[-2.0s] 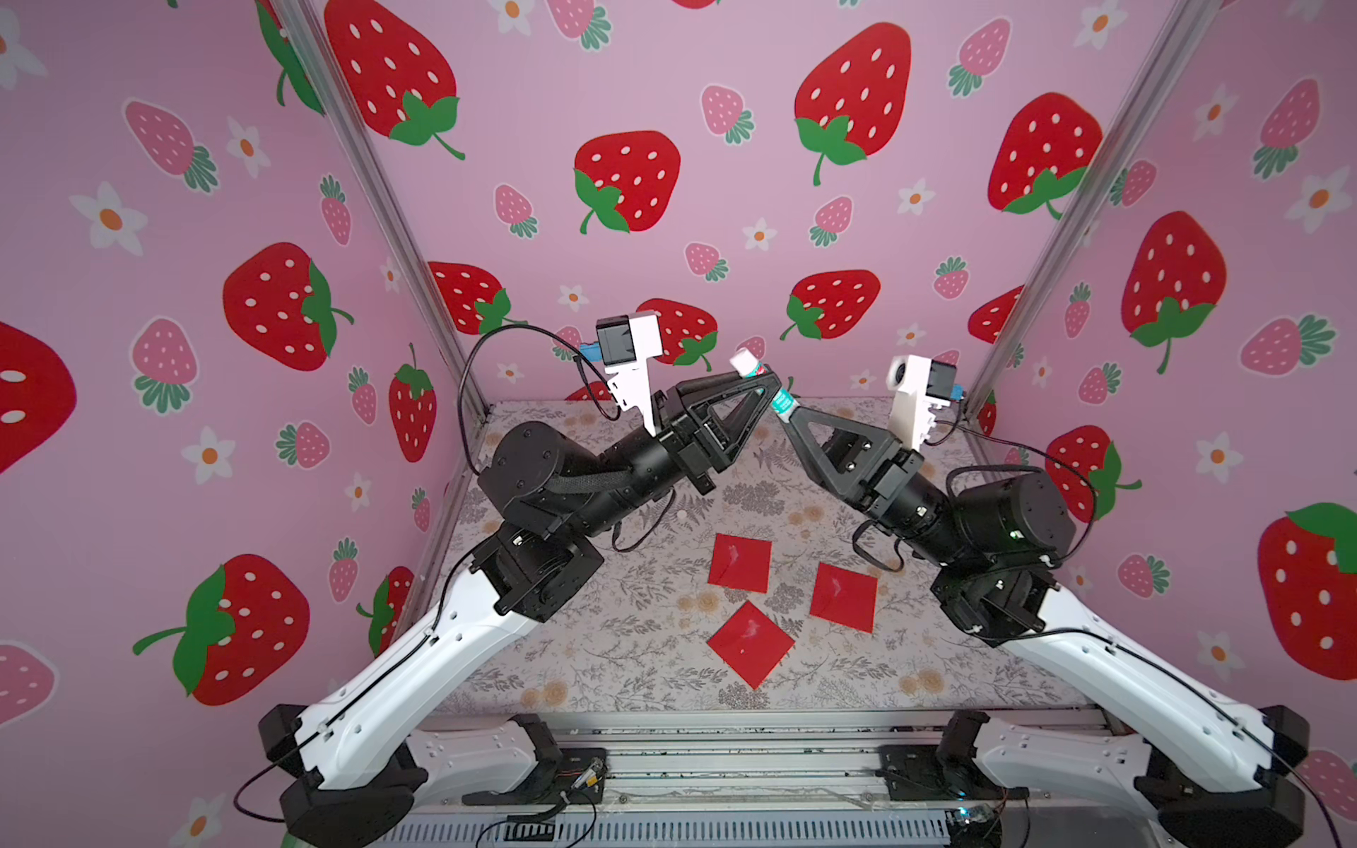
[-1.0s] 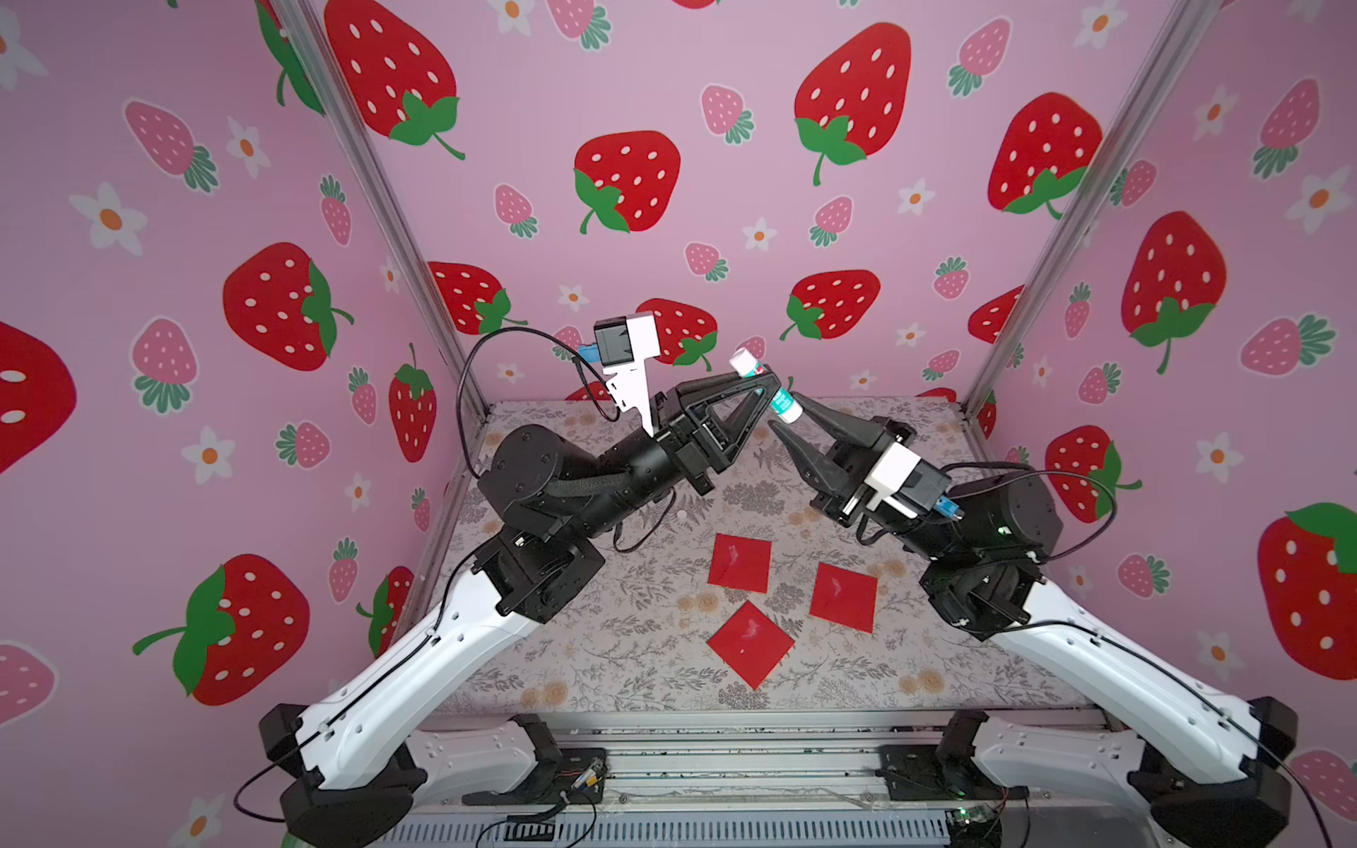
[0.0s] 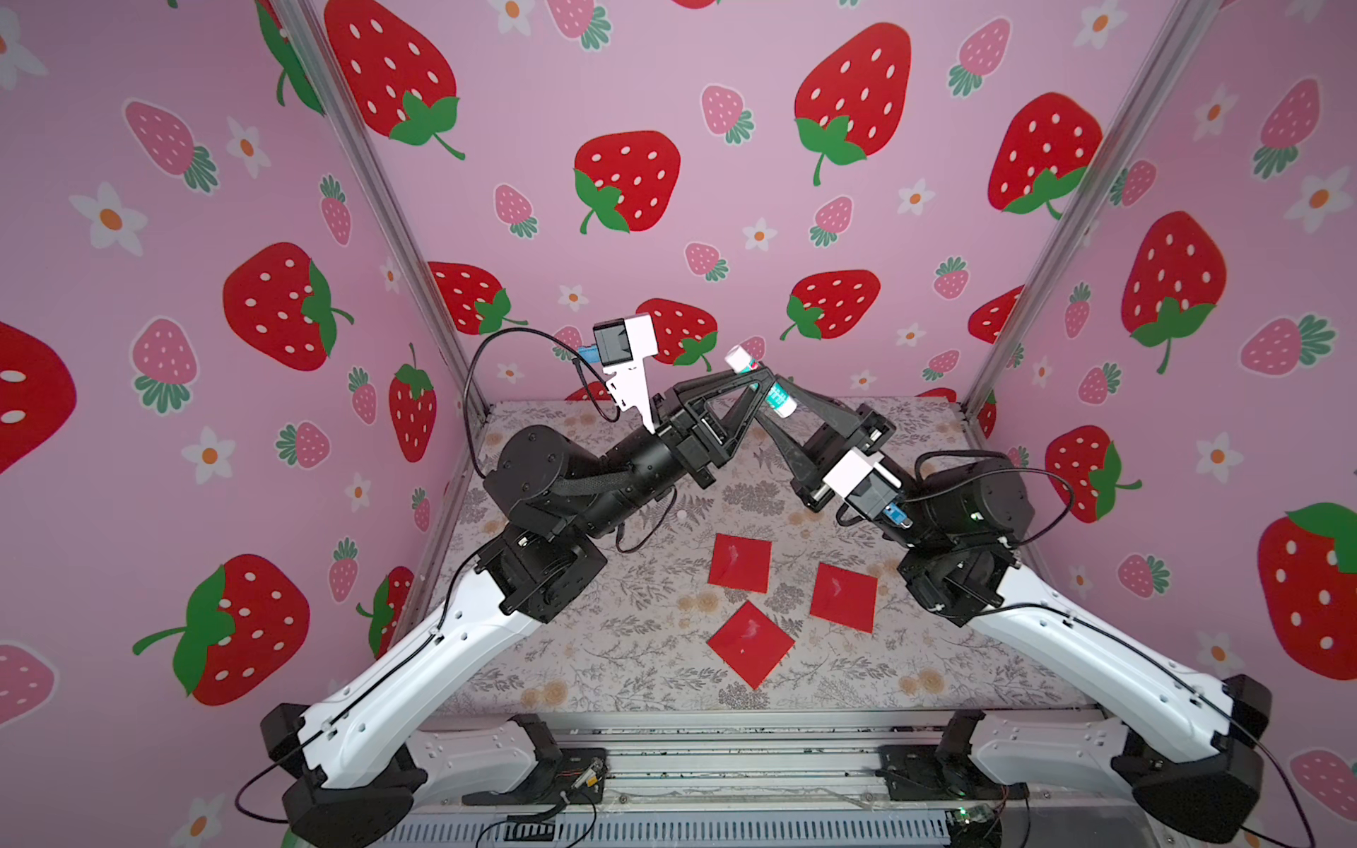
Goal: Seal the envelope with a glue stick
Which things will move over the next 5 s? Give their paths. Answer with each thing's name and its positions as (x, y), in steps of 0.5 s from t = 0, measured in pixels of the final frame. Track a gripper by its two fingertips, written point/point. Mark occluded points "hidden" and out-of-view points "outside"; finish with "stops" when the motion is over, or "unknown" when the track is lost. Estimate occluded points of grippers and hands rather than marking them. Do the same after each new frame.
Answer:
teal and white glue stick: (761, 382) (760, 381) (759, 380) (800, 357) (840, 393) (847, 422) (847, 441) (850, 443) stops
robot's left gripper: (767, 371)/(772, 374) (767, 373)/(772, 376) (765, 370)/(769, 372) (745, 390)/(759, 396) (697, 433)/(719, 434) (678, 489)/(698, 488) (676, 513)/(695, 512) (677, 516)/(692, 515) (680, 512)/(692, 511) (680, 519)/(690, 519) (683, 502)/(691, 501)
robot's right gripper: (752, 410)/(774, 384) (758, 405)/(777, 382) (757, 389)/(770, 375) (784, 365)/(797, 354) (847, 389)/(858, 383) (839, 445)/(849, 440) (843, 449)/(853, 445) stops

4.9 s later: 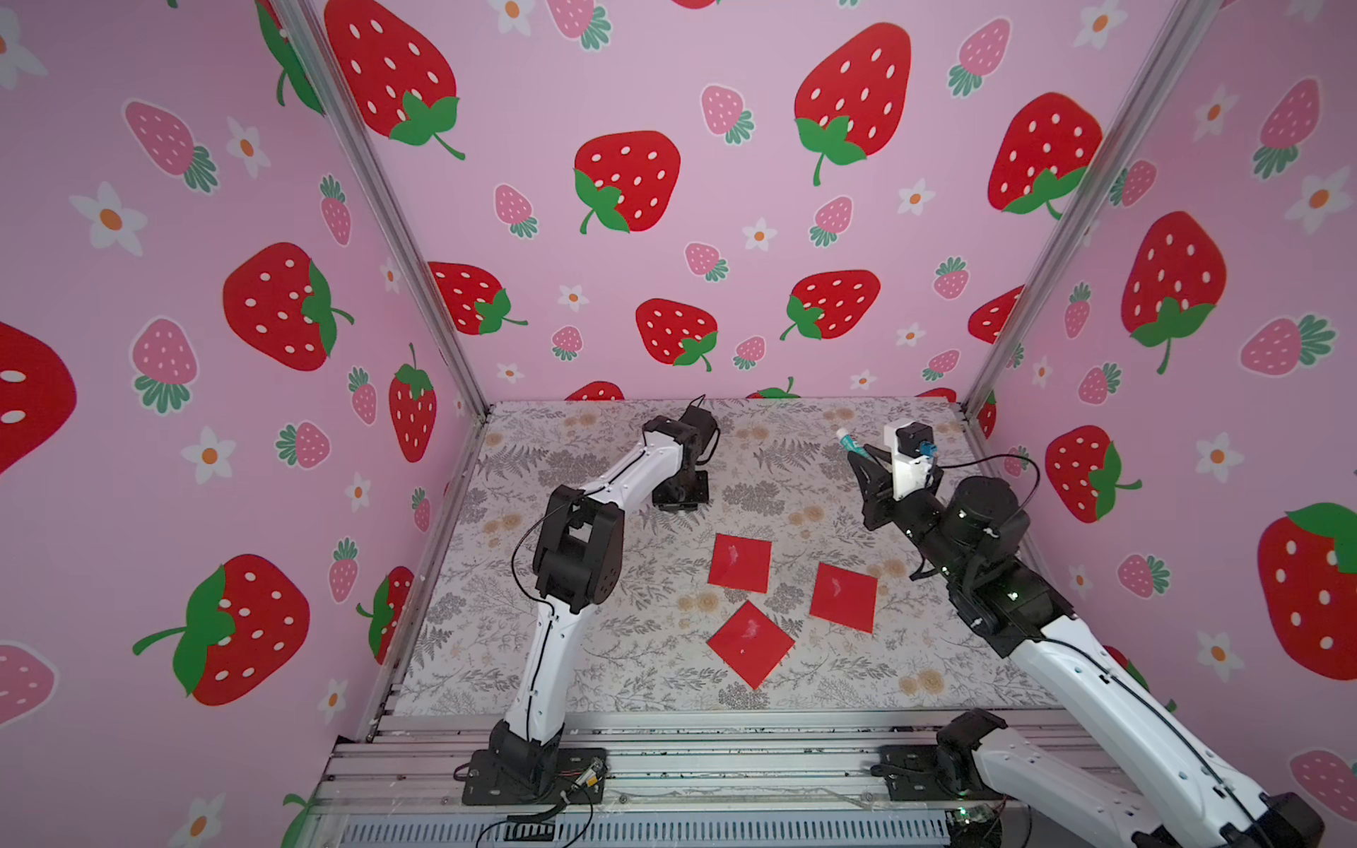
teal and white glue stick: (855, 445) (857, 468) (859, 490) (861, 513) (813, 534) (803, 532) (808, 522) (809, 513) (812, 513) (810, 510) (803, 492)
small white cap: (683, 511) (701, 514) (719, 518) (738, 522) (745, 524) (750, 525) (755, 512) (757, 500) (759, 500) (748, 508) (695, 544)
robot's left gripper: (682, 512)/(689, 511) (718, 452)/(725, 452) (754, 454)/(757, 462) (748, 522)/(746, 536) (756, 526)/(754, 539) (760, 528)/(757, 541) (767, 514)/(766, 527) (769, 502)/(769, 514) (771, 505)/(771, 517) (782, 504)/(781, 525) (783, 492)/(786, 522)
robot's right gripper: (851, 454)/(860, 450) (845, 460)/(854, 454) (864, 484)/(868, 470) (866, 523)/(865, 505) (816, 546)/(812, 527) (806, 544)/(804, 525) (808, 529)/(808, 512) (803, 523)/(804, 506) (805, 524)/(807, 507) (796, 524)/(797, 507) (778, 517)/(781, 501)

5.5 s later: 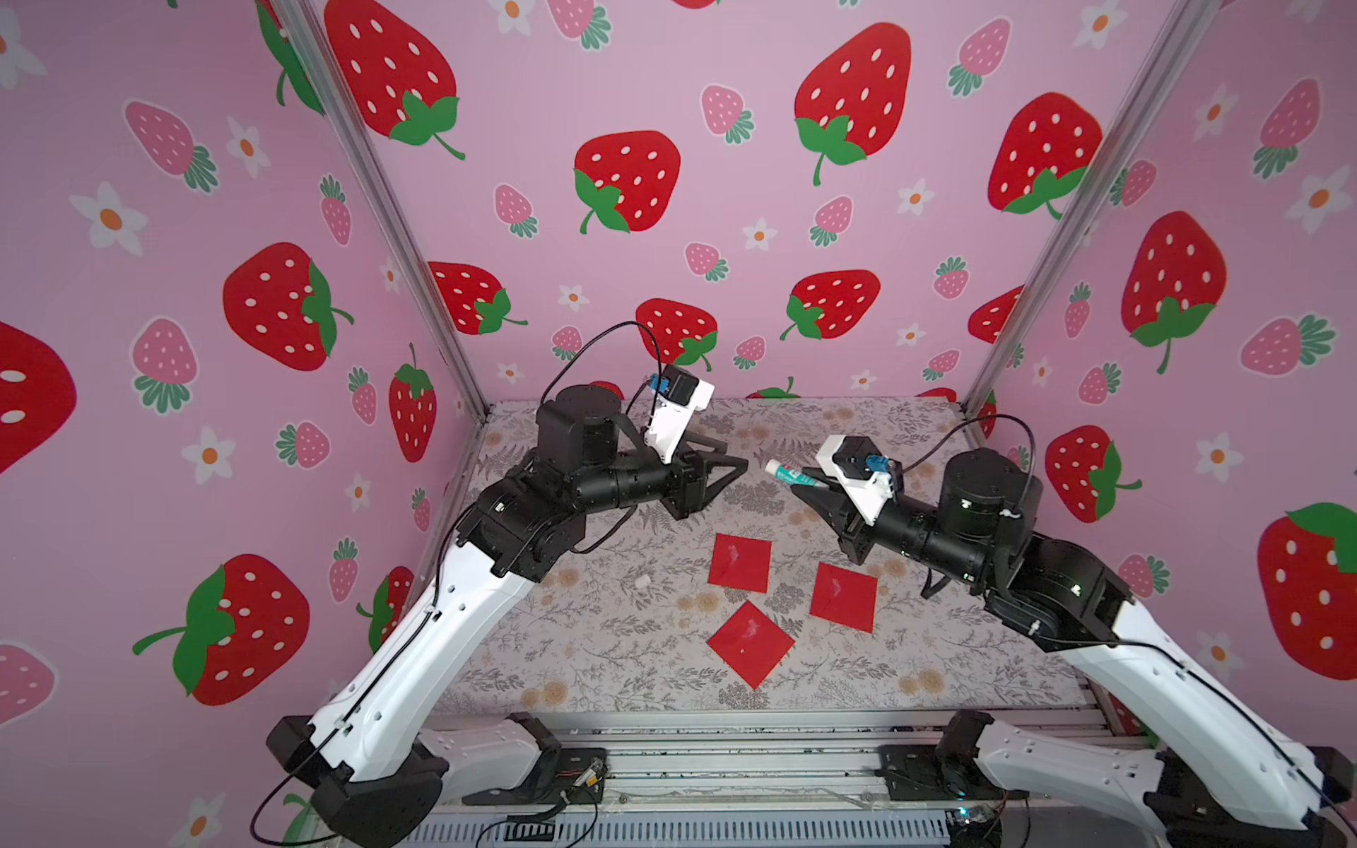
teal and white glue stick: (795, 475) (829, 463) (829, 467) (826, 471) (825, 474) (826, 478) (827, 479) (811, 499) (753, 561) (697, 610) (686, 613)
small white cap: (642, 581) (600, 599) hidden hidden hidden (566, 587) (614, 599) (662, 611) stops
robot's left gripper: (731, 450)/(748, 466) (625, 511)/(645, 507) (585, 603)/(600, 596) (541, 594)/(563, 578) (527, 593)/(540, 579) (537, 586)/(543, 579) (632, 594)/(640, 592) (656, 605)/(672, 608) (641, 602)/(652, 601) (651, 618)/(653, 617) (655, 619)/(657, 619)
robot's right gripper: (795, 486)/(802, 475) (833, 471)/(841, 464) (828, 477)/(837, 470) (826, 479)/(834, 472) (825, 483)/(833, 477) (827, 487)/(834, 480) (827, 487)/(835, 480) (822, 496)/(829, 490) (753, 575)/(758, 571) (707, 623)/(712, 619) (689, 614)/(693, 610)

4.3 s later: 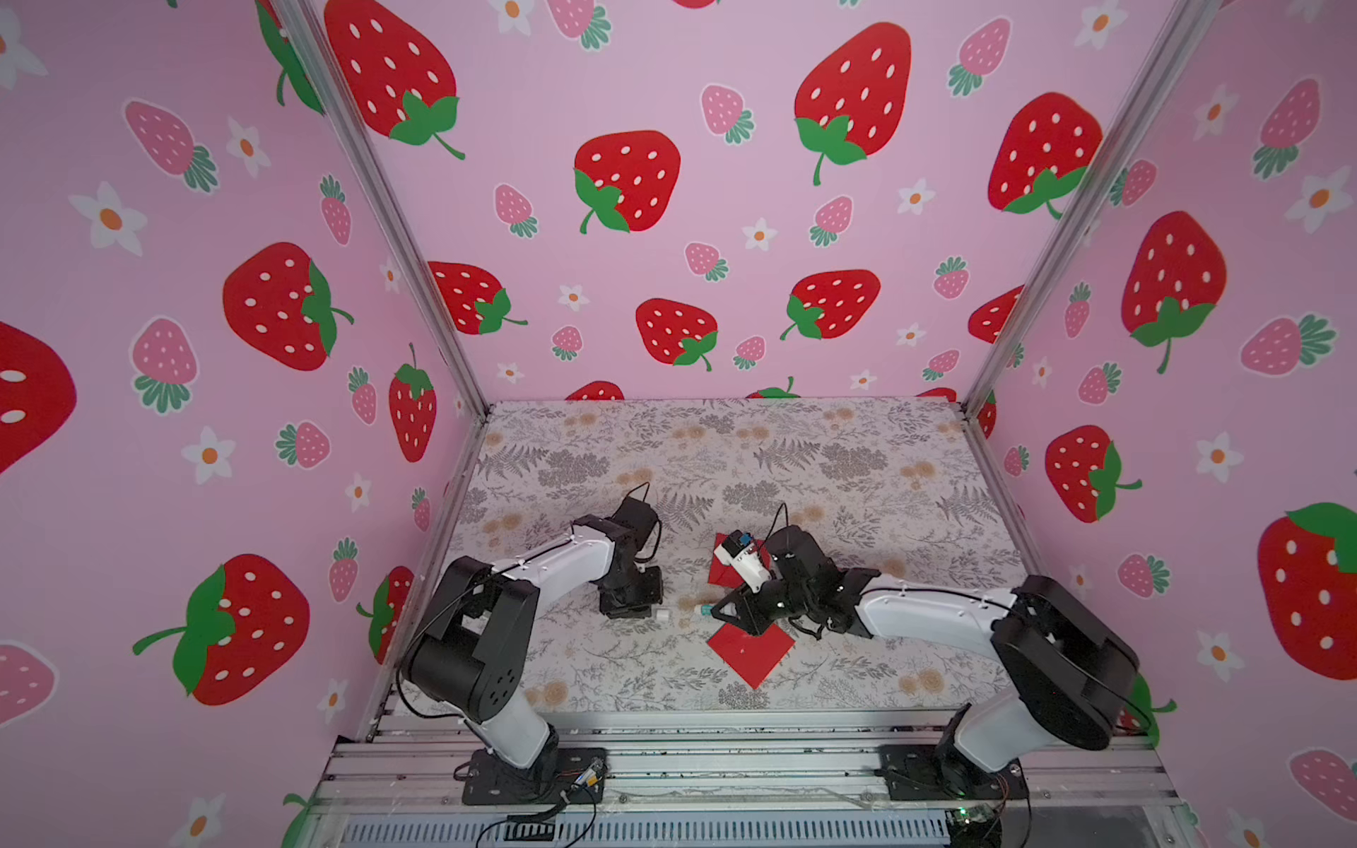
teal and white glue stick: (702, 608) (690, 612) (678, 615) (678, 615) (681, 615) (682, 614) (690, 609) (718, 595) (725, 591) (717, 596) (704, 599)
small white cap: (662, 615) (662, 615) (662, 615) (662, 615) (664, 617) (667, 616) (675, 612) (707, 599) (715, 596) (707, 600) (694, 604)
robot's right gripper: (714, 612)/(719, 608) (692, 613)/(696, 609) (686, 617)/(690, 612) (683, 618)/(687, 614) (684, 619)/(688, 614) (684, 617)/(688, 613) (692, 610)/(696, 606) (720, 598)/(725, 593) (737, 593)/(743, 587) (726, 598)/(732, 592) (726, 595)/(730, 588)

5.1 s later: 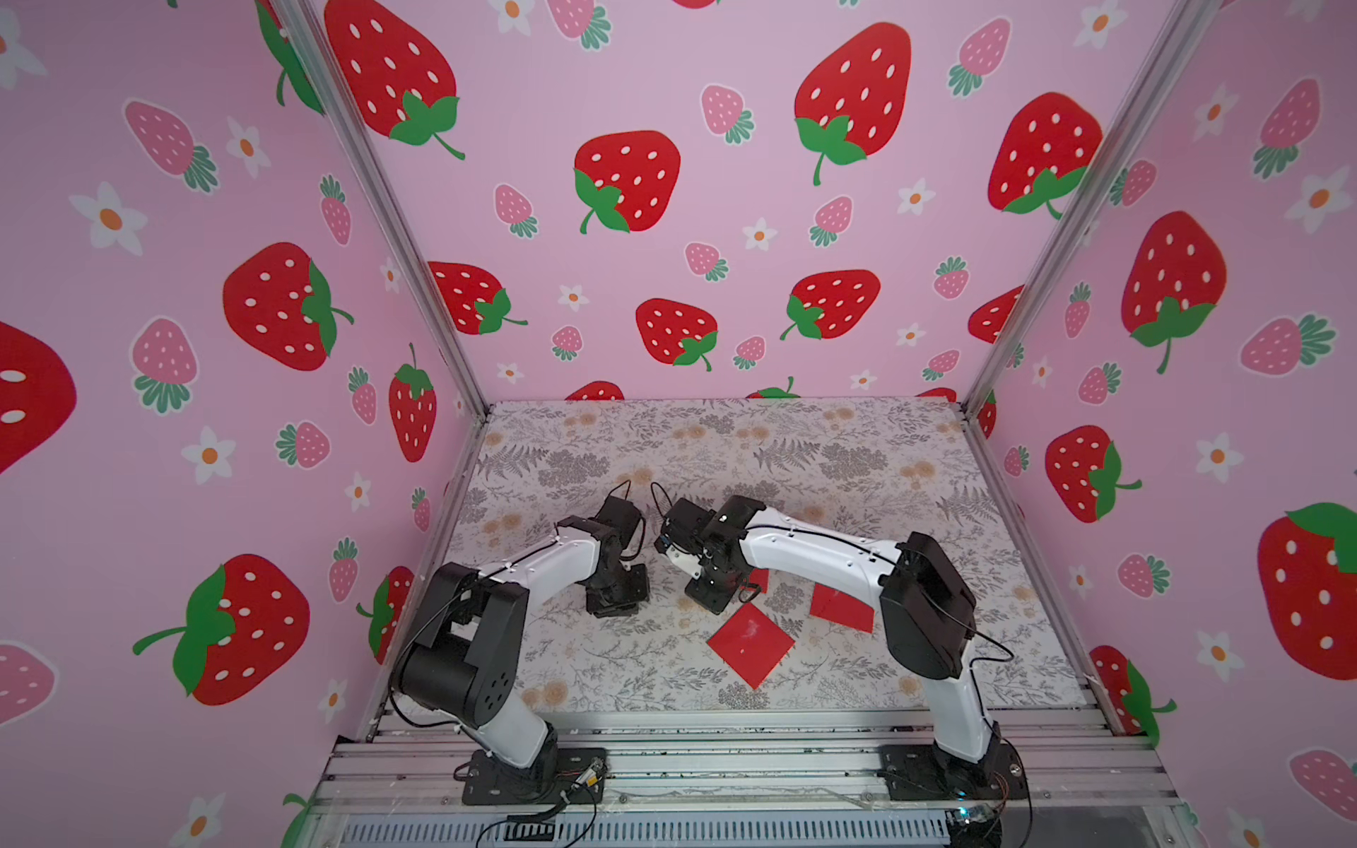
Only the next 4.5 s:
teal and white glue stick: (702, 600) (700, 600) (736, 575) (783, 529) (793, 535) stops
small white cap: (691, 604) (689, 604) (725, 578) (769, 531) stops
robot's left gripper: (632, 612)/(636, 611) (630, 611)/(634, 610) (625, 600)/(630, 599) (624, 588)/(630, 586) (622, 590)/(629, 588) (615, 590)/(622, 588) (562, 555)/(607, 548) (530, 542)/(574, 538) (542, 527)/(583, 524) (544, 522)/(593, 520)
robot's right gripper: (726, 595)/(730, 587) (724, 598)/(728, 590) (741, 578)/(747, 572) (782, 523)/(788, 522) (791, 531)/(798, 531) (807, 527)/(823, 530) (838, 505)/(880, 508) (887, 532)/(935, 539) (890, 522)/(937, 530) (888, 519)/(935, 525)

